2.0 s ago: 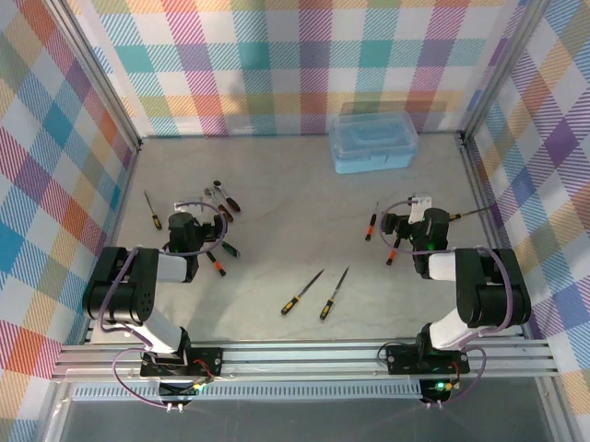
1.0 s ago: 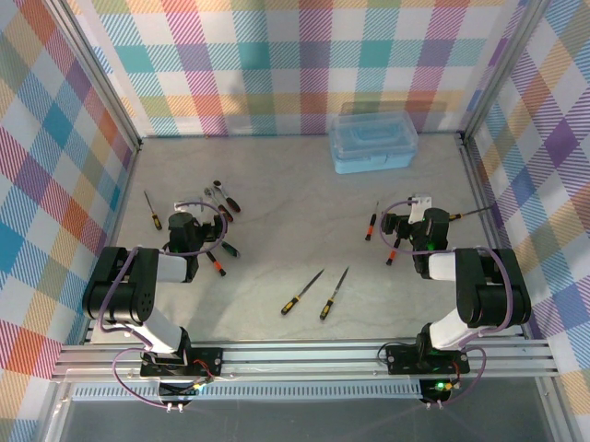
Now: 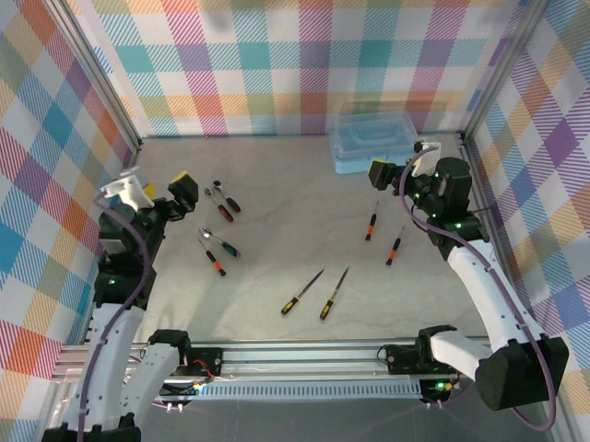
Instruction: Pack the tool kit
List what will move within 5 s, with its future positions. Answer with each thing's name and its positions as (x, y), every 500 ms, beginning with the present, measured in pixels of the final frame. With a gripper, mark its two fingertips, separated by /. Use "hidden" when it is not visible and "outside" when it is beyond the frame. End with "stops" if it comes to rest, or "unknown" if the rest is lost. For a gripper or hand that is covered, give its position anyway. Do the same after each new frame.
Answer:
blue toolbox with clear lid: (372, 143) (372, 143) (372, 143) (360, 147) (347, 152) (330, 166) (306, 203) (303, 213) stops
robot's left gripper: (154, 183)/(187, 174) (138, 228)/(164, 205) (172, 226)/(196, 207) (185, 221)/(208, 204) (189, 220)/(212, 204) (190, 221)/(212, 204) (210, 213)/(234, 201) (248, 206)/(276, 201) (274, 209)/(301, 211) (281, 203)/(307, 210) (282, 204)/(304, 210)
robot's right gripper: (376, 162)/(406, 161) (393, 172)/(422, 189) (388, 138)/(413, 159) (384, 125)/(402, 148) (379, 136)/(395, 155) (338, 152)/(358, 161) (315, 196)/(335, 194) (332, 176)/(358, 176) (347, 193)/(373, 200) (336, 212)/(355, 222) (332, 212)/(349, 222)

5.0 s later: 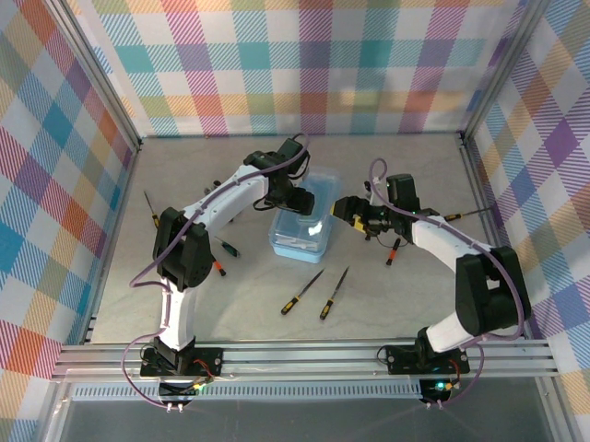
blue toolbox with clear lid: (305, 215) (302, 211) (300, 207) (299, 204) (300, 202) (300, 199) (313, 202) (329, 206) (340, 208) stops
robot's left gripper: (282, 204)/(304, 210) (276, 200)/(298, 203) (275, 200)/(297, 203) (275, 198)/(295, 201) (274, 198)/(295, 201) (274, 200)/(296, 202) (276, 198)/(297, 199) (265, 218)/(274, 221) (258, 219)/(271, 222) (265, 194)/(296, 196) (295, 202)/(326, 204)
robot's right gripper: (332, 212)/(349, 222) (325, 211)/(335, 222) (323, 209)/(330, 221) (321, 202)/(324, 215) (322, 196)/(324, 209) (327, 189)/(327, 203) (332, 181)/(332, 195) (342, 165)/(341, 172) (354, 153)/(363, 161) (360, 196)/(385, 204) (360, 220)/(386, 225)

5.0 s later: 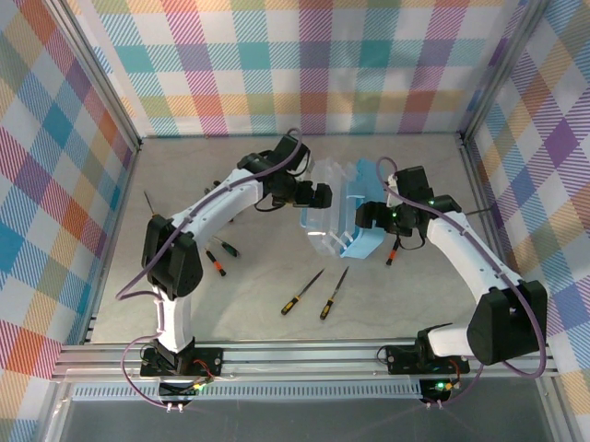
blue toolbox with clear lid: (344, 208) (344, 207) (336, 206) (313, 200) stops
robot's left gripper: (295, 202)/(326, 203) (301, 207)/(328, 208) (290, 207)/(312, 207) (251, 199)/(276, 196) (241, 193)/(269, 189) (235, 200)/(263, 196) (214, 211)/(246, 203) (195, 236)/(218, 224) (203, 236)/(213, 228) (209, 239)/(217, 231) (220, 224)/(220, 224)
robot's right gripper: (359, 220)/(386, 225) (361, 220)/(382, 224) (357, 219)/(376, 224) (336, 210)/(353, 216) (343, 211)/(358, 217) (352, 224)/(365, 231) (360, 211)/(377, 219) (359, 234)/(374, 238) (360, 236)/(371, 239) (363, 238)/(376, 242) (367, 238)/(380, 241)

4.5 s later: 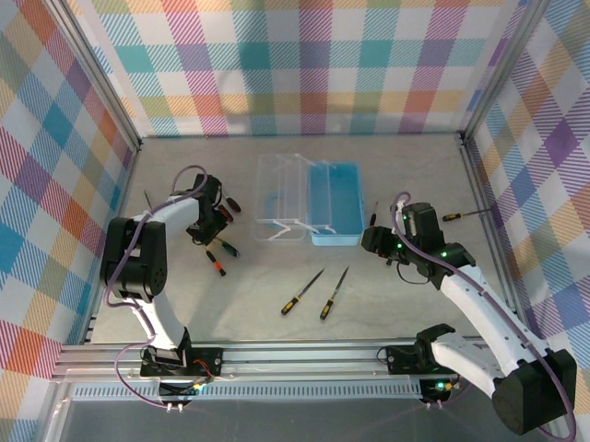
green-handled ratchet: (220, 243) (228, 235) (236, 227) (243, 218) (258, 213) (277, 205) (303, 194) (350, 189) (346, 197) (343, 203) (342, 207)
robot's left gripper: (209, 238)/(217, 231) (220, 224)/(220, 224) (224, 230)/(224, 230) (238, 206)/(238, 206) (264, 206)/(264, 205) (266, 198)/(266, 198) (239, 185)/(263, 165) (212, 227)/(239, 211) (193, 235)/(224, 221) (197, 233)/(228, 218) (198, 231)/(229, 214)
robot's right gripper: (363, 238)/(376, 242) (367, 238)/(380, 241) (365, 238)/(377, 241) (317, 240)/(333, 236) (271, 232)/(286, 226) (267, 231)/(270, 230) (301, 211)/(306, 212) (345, 207)/(350, 207) (341, 215)/(346, 215) (339, 215)/(344, 215) (337, 211)/(347, 212)

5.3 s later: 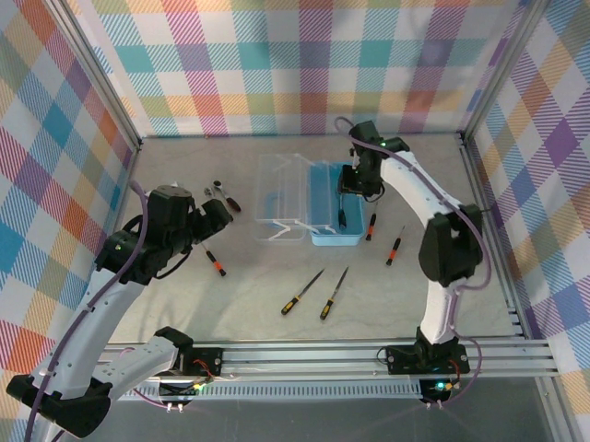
red-and-black-handled ratchet: (218, 205) (218, 205) (218, 205) (218, 205) (218, 213) (216, 219) (227, 219) (255, 233) (267, 234) (283, 234) (320, 223)
robot's left gripper: (191, 228)/(219, 212) (186, 229)/(216, 213) (203, 204)/(217, 194) (211, 199)/(220, 193) (212, 205)/(216, 203) (213, 223)/(213, 223) (229, 209)/(229, 209) (252, 223)/(252, 223) (269, 226)/(269, 225) (266, 231)/(280, 223) (221, 233)/(244, 217)
robot's right gripper: (344, 191)/(356, 193) (344, 241)/(365, 243) (356, 250)/(375, 253) (357, 250)/(377, 253) (355, 248)/(375, 251) (351, 248)/(370, 251) (333, 254)/(349, 254) (288, 266)/(306, 259) (264, 260)/(281, 254) (281, 254)/(284, 253) (320, 237)/(324, 237)

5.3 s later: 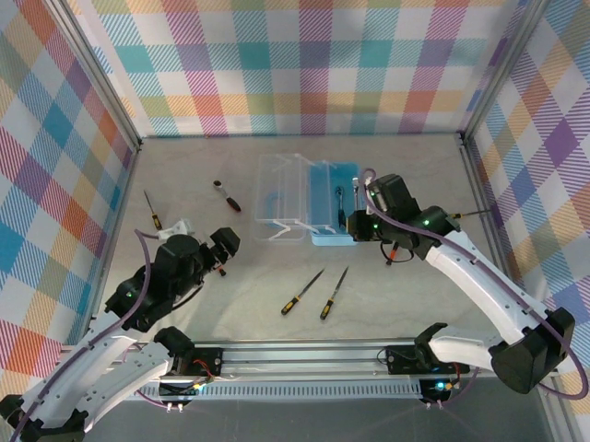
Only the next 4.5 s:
red-and-black-handled ratchet: (356, 206) (352, 198) (348, 192) (346, 198) (344, 203) stops
robot's left gripper: (209, 252)/(234, 235) (209, 263)/(234, 245) (173, 263)/(198, 242) (168, 267)/(194, 246) (168, 268)/(194, 246) (166, 267)/(192, 245) (166, 260)/(194, 240) (185, 228)/(219, 213) (211, 195)/(231, 183) (218, 194)/(229, 188)
robot's right gripper: (351, 225)/(355, 225) (354, 215)/(358, 216) (344, 207)/(347, 207) (343, 213)/(347, 213) (343, 214)/(347, 215) (340, 207)/(349, 210) (349, 184)/(359, 186) (370, 231)/(380, 234) (371, 244)/(382, 248) (365, 244)/(377, 248)

